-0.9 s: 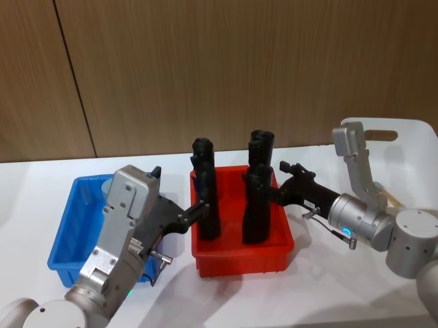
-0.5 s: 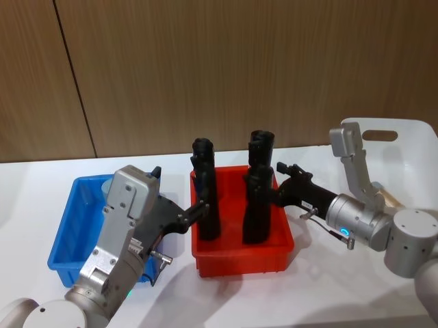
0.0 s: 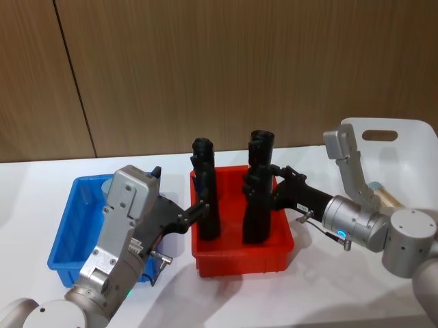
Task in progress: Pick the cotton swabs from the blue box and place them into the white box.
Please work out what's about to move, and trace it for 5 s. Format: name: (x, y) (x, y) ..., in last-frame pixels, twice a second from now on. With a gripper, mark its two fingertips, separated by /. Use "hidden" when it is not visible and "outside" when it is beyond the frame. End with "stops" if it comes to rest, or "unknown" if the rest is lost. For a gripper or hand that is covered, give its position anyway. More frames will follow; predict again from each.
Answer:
black trash bag roll: (257, 206) (256, 206) (254, 206) (261, 183) (274, 153) (307, 121) (348, 104) (385, 135) (406, 186) (391, 200) (400, 215)
blue-lidded cotton swab jar: (383, 199) (383, 199) (383, 199) (383, 199) (383, 199) (383, 199) (383, 199) (386, 198) (390, 197) stops
robot's right gripper: (244, 186)/(270, 167) (243, 183)/(261, 169) (246, 178)/(258, 169) (255, 160)/(265, 152) (273, 121)/(283, 116) (308, 88)/(319, 83) (352, 67)/(365, 64) (391, 73)/(411, 70) (409, 87)/outside (415, 89)/outside (417, 89)/outside

